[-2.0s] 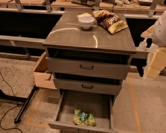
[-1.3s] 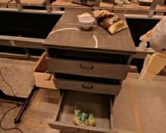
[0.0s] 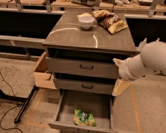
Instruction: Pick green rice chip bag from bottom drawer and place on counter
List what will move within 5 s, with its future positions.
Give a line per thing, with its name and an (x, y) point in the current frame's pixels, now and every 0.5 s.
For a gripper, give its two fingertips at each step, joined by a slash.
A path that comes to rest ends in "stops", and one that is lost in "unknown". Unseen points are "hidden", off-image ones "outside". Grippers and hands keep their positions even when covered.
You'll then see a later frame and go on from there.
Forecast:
robot gripper: (113, 59)/(114, 95) (112, 63)/(112, 98) (108, 74)/(106, 105) (101, 84)/(100, 113) (98, 90)/(97, 118) (98, 90)/(97, 118) (97, 90)/(96, 116) (95, 91)/(95, 114) (95, 93)/(94, 115) (95, 94)/(94, 116) (94, 96)/(94, 117)

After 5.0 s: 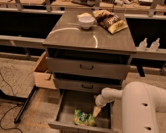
green rice chip bag: (84, 118) (84, 118) (84, 118) (84, 118) (84, 118) (84, 118) (84, 118) (85, 117) (86, 113) (88, 110) (90, 109)
robot gripper: (94, 96)/(94, 117) (94, 98)/(93, 119) (93, 101)/(93, 121) (91, 102)/(92, 122) (89, 103)/(91, 123) (88, 107)/(89, 122) (86, 110)/(87, 120) (87, 112)/(88, 117) (89, 110)/(89, 113) (90, 107)/(91, 109) (93, 106)/(93, 109)

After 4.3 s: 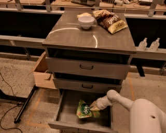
green rice chip bag: (87, 110) (90, 110) (92, 109) (94, 108) (92, 103) (92, 100) (92, 92) (93, 81) (93, 72) (94, 63) (95, 48)
robot gripper: (90, 107)/(90, 110) (92, 107)/(93, 109) (94, 106)/(95, 109) (96, 105)/(97, 108) (95, 101)/(96, 103) (96, 98)/(96, 101) (97, 90)/(98, 93) (98, 78)/(99, 81) (99, 69)/(101, 72) (100, 60)/(101, 63) (101, 45)/(102, 48)

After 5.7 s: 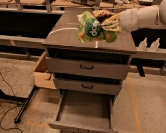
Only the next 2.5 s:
green rice chip bag: (96, 29) (95, 28) (94, 27) (94, 29) (96, 34) (96, 34)
robot gripper: (101, 24)/(102, 27) (99, 24)/(100, 27) (98, 23)/(98, 26) (97, 23)/(98, 28) (98, 21)/(98, 32) (111, 8)/(109, 39)

